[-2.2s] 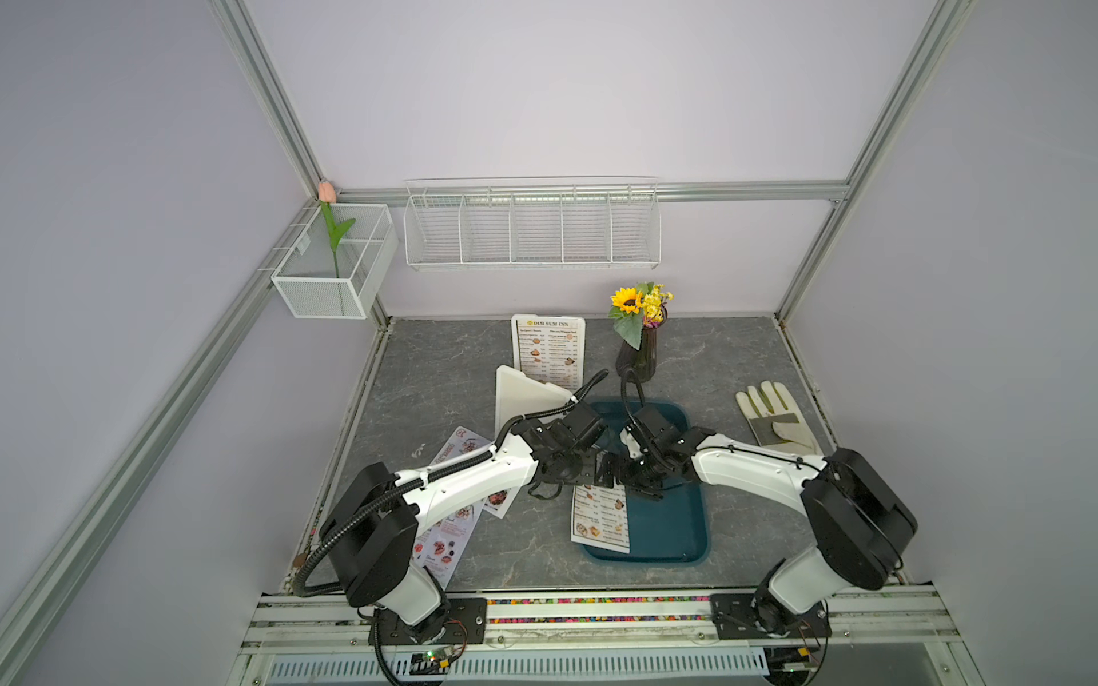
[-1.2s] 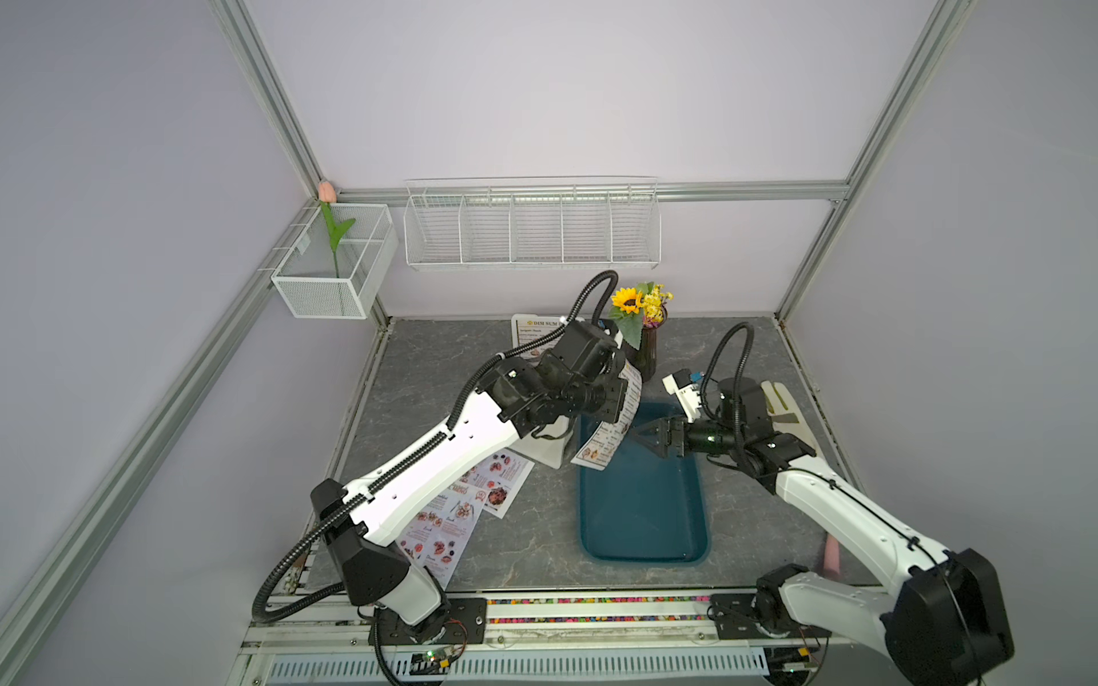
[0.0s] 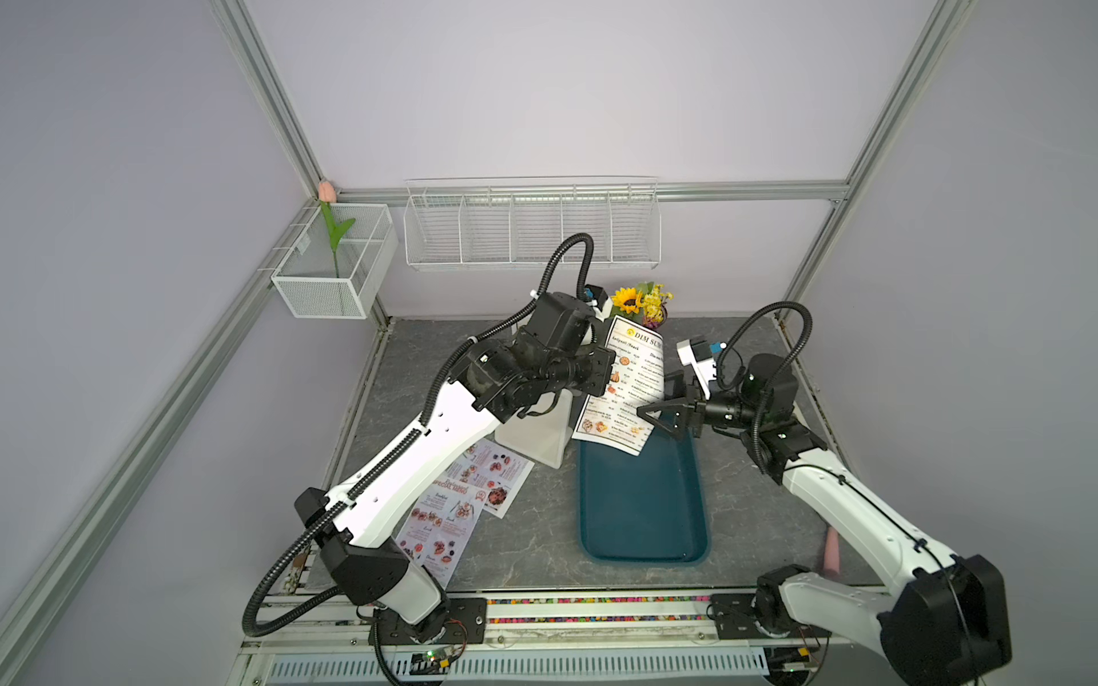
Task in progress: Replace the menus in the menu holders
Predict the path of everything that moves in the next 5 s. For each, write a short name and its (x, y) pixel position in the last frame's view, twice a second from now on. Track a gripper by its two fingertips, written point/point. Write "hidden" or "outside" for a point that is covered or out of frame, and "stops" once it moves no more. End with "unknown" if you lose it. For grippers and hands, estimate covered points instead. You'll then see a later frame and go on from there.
white dim sum menu sheet: (621, 384) (624, 380) (626, 376) (631, 376) (632, 370) (635, 360) (628, 357) (599, 358) (589, 341) (583, 345) (580, 350)
left gripper: (611, 369)/(607, 374) (609, 366)/(605, 371) (607, 364)/(603, 369) (606, 362)/(602, 367) (593, 363)/(588, 368) (534, 377)/(523, 382) (517, 393)/(510, 398) stops
right gripper: (637, 408)/(640, 415) (640, 393)/(642, 400) (643, 379)/(644, 385) (648, 369)/(648, 376) (654, 363)/(654, 368) (647, 361)/(647, 364) (639, 355)/(639, 360) (609, 357)/(609, 360) (599, 338)/(599, 343) (594, 342)/(594, 346) (590, 348)/(590, 352)

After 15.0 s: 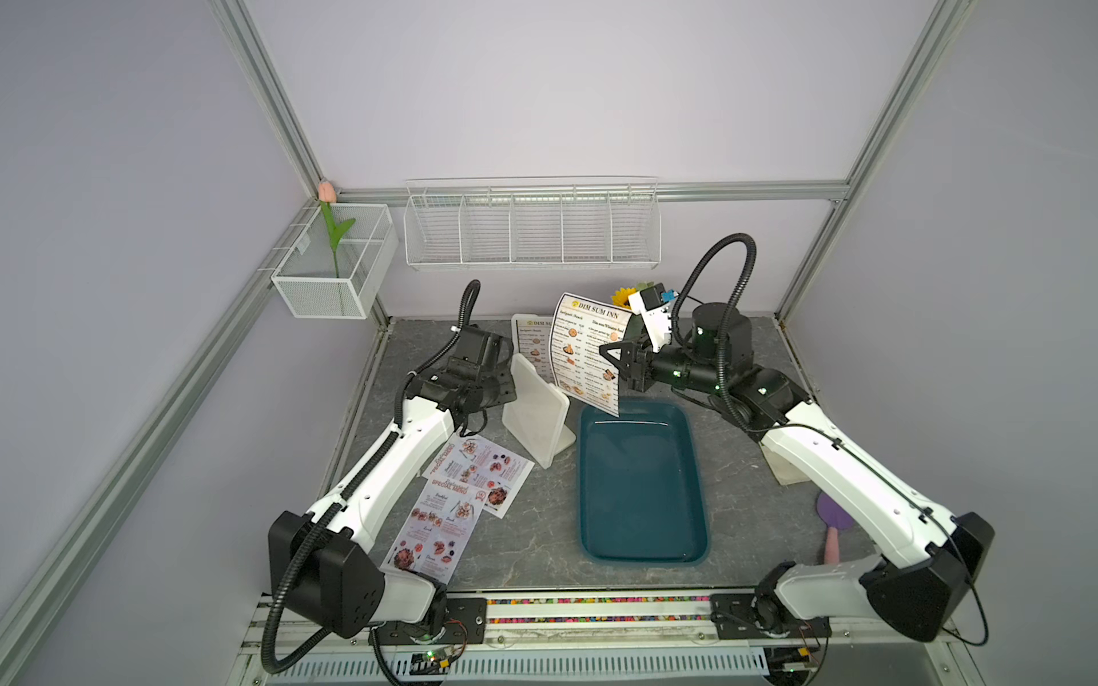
white dim sum menu sheet: (587, 352) (585, 353) (585, 353) (587, 352) (588, 353) (587, 357) (573, 354) (566, 350) (561, 344) (555, 340) (551, 337)
right gripper: (599, 346)/(599, 352) (597, 348)/(597, 352) (597, 348)/(597, 352) (600, 346)/(600, 352) (600, 346)/(600, 352) (597, 345)/(597, 350) (587, 342)/(587, 347) (580, 338)/(580, 344) (573, 332)/(573, 337) (567, 330)/(567, 334) (562, 327)/(562, 332)

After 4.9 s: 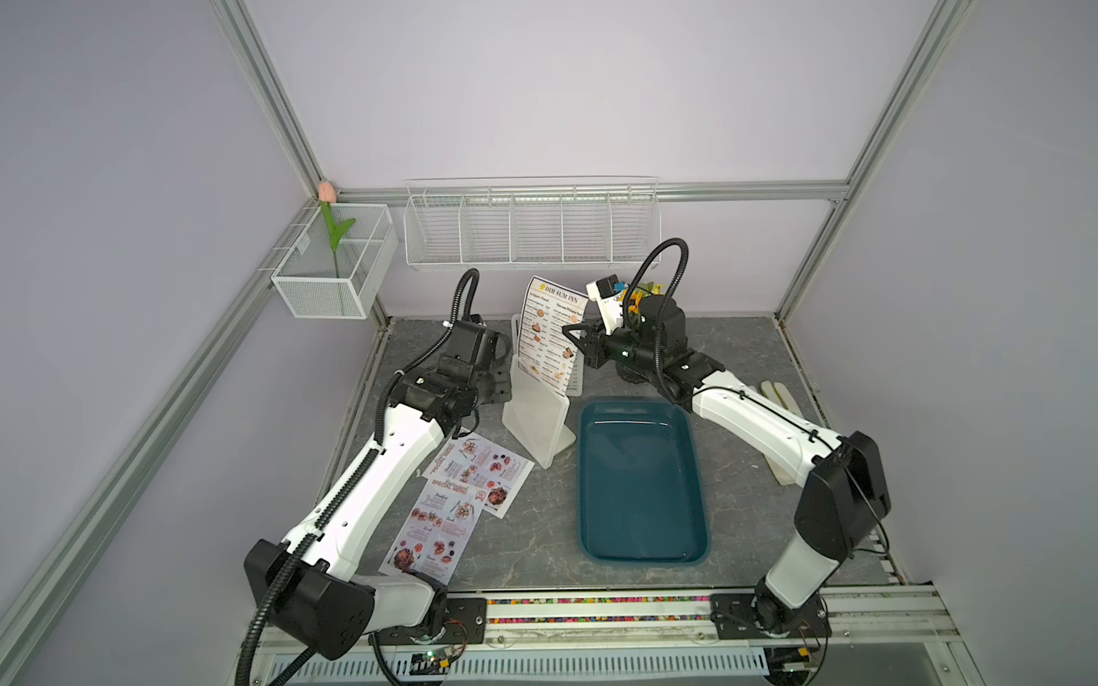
right gripper: (563, 326)/(563, 331) (561, 332)/(561, 336) (561, 334)/(561, 338) (562, 334)/(562, 339) (562, 336)/(562, 342) (557, 346)/(557, 352) (557, 351)/(557, 356) (559, 339)/(559, 344) (562, 328)/(562, 332) stops

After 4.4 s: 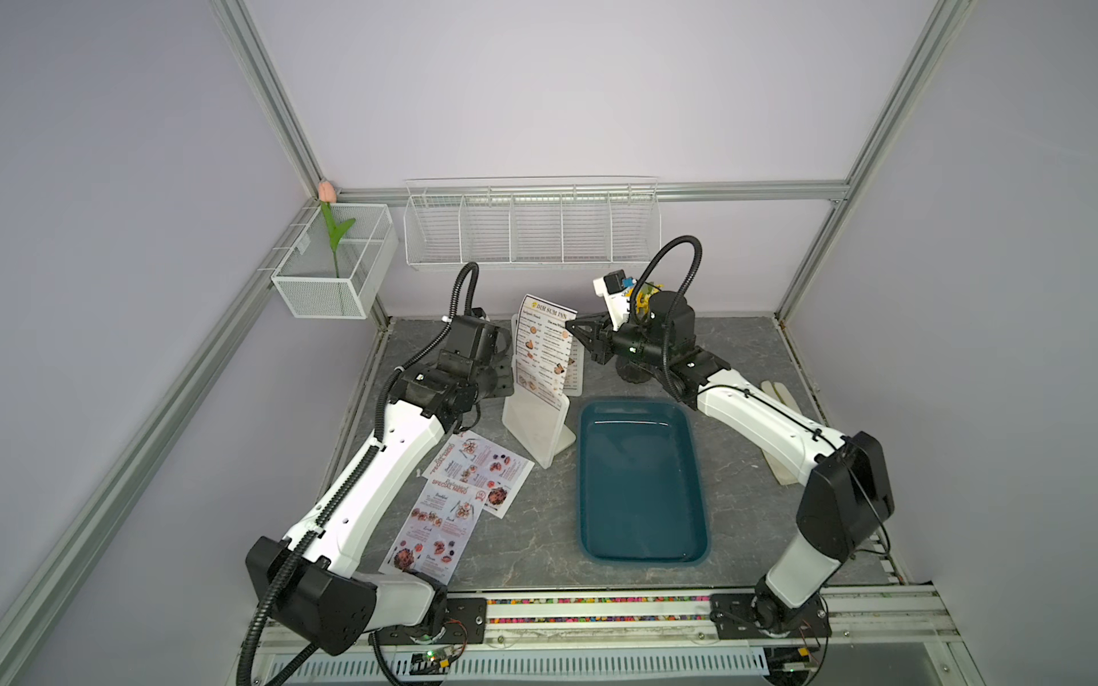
white dim sum menu sheet: (544, 350) (545, 353) (545, 357) (545, 362) (542, 375) (540, 385) (539, 391) (538, 398) (535, 406) stops
right gripper: (564, 322)/(564, 326) (567, 330)/(567, 333) (569, 337)/(569, 341) (567, 346)/(567, 350) (560, 365)/(560, 370) (561, 366)/(561, 371) (563, 363)/(563, 369) (559, 370)/(559, 376) (552, 380)/(552, 385) (546, 372)/(546, 378) (540, 362)/(540, 369)

